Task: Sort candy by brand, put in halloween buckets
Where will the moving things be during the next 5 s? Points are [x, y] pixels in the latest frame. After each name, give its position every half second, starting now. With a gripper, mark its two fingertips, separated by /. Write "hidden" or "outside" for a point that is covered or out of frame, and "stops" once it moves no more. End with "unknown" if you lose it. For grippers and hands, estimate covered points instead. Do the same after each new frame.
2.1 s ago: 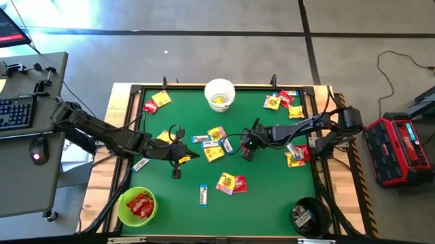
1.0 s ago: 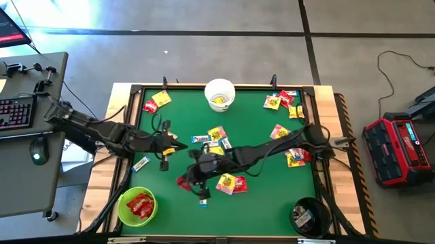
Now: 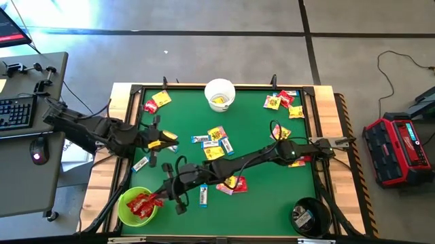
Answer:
red candy packet: [155, 201] [151, 201] [145, 199] [145, 200] [146, 201] [147, 181] [148, 199] [150, 202] [151, 204] [152, 201] [151, 199]
robot's left gripper: [179, 143]/[179, 143] [167, 142]/[167, 142] [157, 138]/[157, 138] [160, 140]/[160, 140] [162, 144]/[162, 144] stops
robot's right gripper: [154, 197]/[154, 196] [150, 198]/[150, 198] [148, 197]/[148, 197] [148, 200]/[148, 199] [148, 200]/[148, 200] [145, 176]/[145, 176] [148, 197]/[148, 197] [149, 200]/[149, 200] [150, 201]/[150, 201] [150, 196]/[150, 196] [150, 195]/[150, 195]

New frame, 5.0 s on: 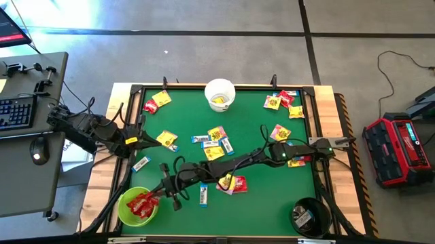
red candy packet: [151, 199] [160, 188] [170, 177] [176, 173] [179, 175] [180, 176] [180, 176] [180, 176] [181, 176] [181, 177] hidden
robot's left gripper: [162, 145]/[162, 145] [162, 145]/[162, 145] [162, 145]/[162, 145] [162, 145]/[162, 145] [162, 145]/[162, 145] [165, 146]/[165, 146] [169, 150]/[169, 150] [176, 167]/[176, 167] [179, 170]/[179, 175] [177, 172]/[177, 178] [172, 175]/[172, 175]
robot's right gripper: [150, 195]/[150, 195] [152, 192]/[152, 192] [164, 172]/[164, 172] [175, 171]/[175, 171] [177, 176]/[176, 168] [178, 160]/[178, 160] [198, 153]/[198, 153] [226, 145]/[226, 145] stops

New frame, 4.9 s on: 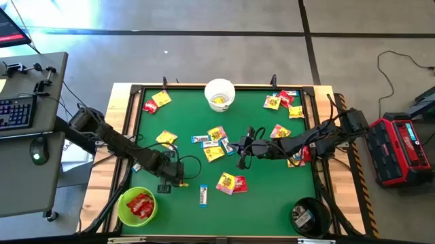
red candy packet: hidden [179, 185] [157, 199] hidden hidden hidden [139, 202] stops
robot's left gripper: [173, 175]/[172, 176] [176, 180]/[175, 181] [154, 192]/[154, 192] [136, 200]/[136, 200] [135, 199]/[135, 200] [135, 202]/[135, 207] [160, 197]/[160, 197] [189, 179]/[189, 179] [215, 172]/[215, 172] [227, 172]/[227, 172] [222, 175]/[222, 175]
robot's right gripper: [228, 144]/[228, 144] [228, 146]/[228, 146] [228, 146]/[228, 146] [228, 146]/[228, 146] [228, 145]/[228, 145] [228, 145]/[228, 145] [237, 141]/[237, 141] [259, 135]/[259, 135] [283, 141]/[283, 140] [295, 143]/[297, 138] [298, 147]/[300, 142]

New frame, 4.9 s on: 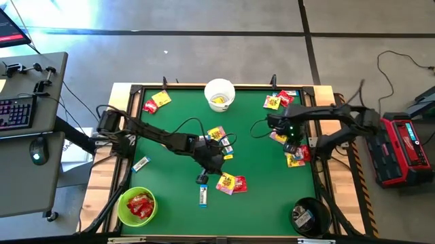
red candy packet: [303, 153] [303, 153] [303, 153] [302, 149] [294, 145] hidden [290, 141] [292, 140] [292, 141] [287, 146] hidden
robot's left gripper: [222, 175]/[222, 175] [221, 175]/[221, 175] [220, 175]/[220, 175] [220, 175]/[220, 175] [219, 172]/[219, 172] [211, 172]/[211, 172] [211, 172]/[211, 172] [210, 172]/[210, 172] [209, 174]/[209, 174] [201, 181]/[201, 181] [194, 188]/[194, 188]
robot's right gripper: [298, 146]/[299, 142] [299, 148]/[301, 144] [298, 150]/[300, 145] [298, 146]/[298, 146] [300, 139]/[300, 139] [288, 140]/[288, 139] [284, 138]/[289, 132] [285, 138]/[289, 134] [286, 136]/[286, 136] [273, 146]/[273, 146] [227, 160]/[227, 160]

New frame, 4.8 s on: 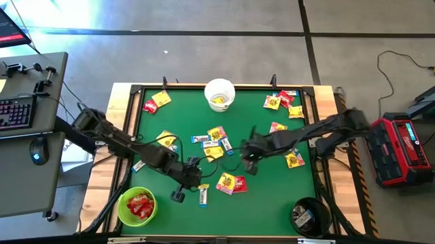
red candy packet: hidden hidden hidden [217, 167] [217, 167] [218, 167] [218, 167] [217, 167] [206, 172] [175, 193] [149, 207]
robot's left gripper: [197, 187]/[197, 187] [189, 188]/[189, 188] [191, 184]/[191, 184] [198, 174]/[198, 174] [208, 167]/[208, 171] [210, 164]/[211, 172] [211, 164]/[212, 170] [210, 167]/[210, 167] [201, 170]/[201, 170] [169, 188]/[169, 188] [137, 200]/[137, 200]
robot's right gripper: [243, 157]/[243, 157] [212, 166]/[212, 166] [213, 174]/[213, 168] [228, 159]/[228, 158] [246, 150]/[246, 150] stops

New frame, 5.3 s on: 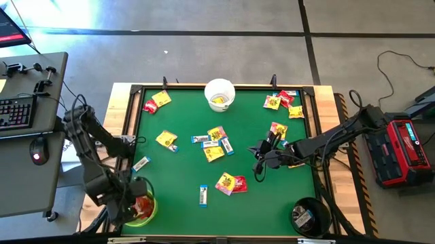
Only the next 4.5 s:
robot's left gripper: [134, 200]/[134, 200] [135, 199]/[135, 201] [151, 185]/[152, 191] [165, 145]/[166, 147] [158, 120]/[160, 123] [153, 112]/[157, 118] [148, 110]/[151, 116] [148, 108]/[151, 114] [149, 111]/[149, 112] [146, 111]/[147, 111]

